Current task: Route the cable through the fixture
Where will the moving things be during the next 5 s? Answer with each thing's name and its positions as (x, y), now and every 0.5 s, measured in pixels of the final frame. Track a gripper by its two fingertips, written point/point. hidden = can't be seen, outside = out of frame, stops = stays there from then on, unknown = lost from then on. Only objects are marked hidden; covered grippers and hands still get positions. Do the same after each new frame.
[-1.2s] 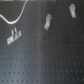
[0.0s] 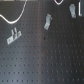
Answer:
white cable: (20, 17) (21, 15) (22, 13) (22, 11) (22, 11) (22, 10) (23, 10) (23, 9) (23, 8) (23, 7) (23, 6)
robot gripper: outside outside (72, 3)/(72, 1) (72, 6)/(71, 4) (70, 7)/(70, 6) (69, 8)/(69, 6) (70, 9)/(70, 7) (69, 11)/(69, 9) (68, 12)/(68, 10) (66, 12)/(66, 11) (64, 13)/(64, 11)

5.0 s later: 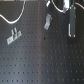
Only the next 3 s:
white cable: (23, 6) (24, 4) (24, 4) (24, 3) stops
robot gripper: (64, 13)/(64, 11) (63, 14)/(62, 12) (62, 14)/(62, 12) (61, 14)/(61, 12) (61, 14)/(61, 12) (61, 14)/(61, 12) (62, 14)/(61, 12)

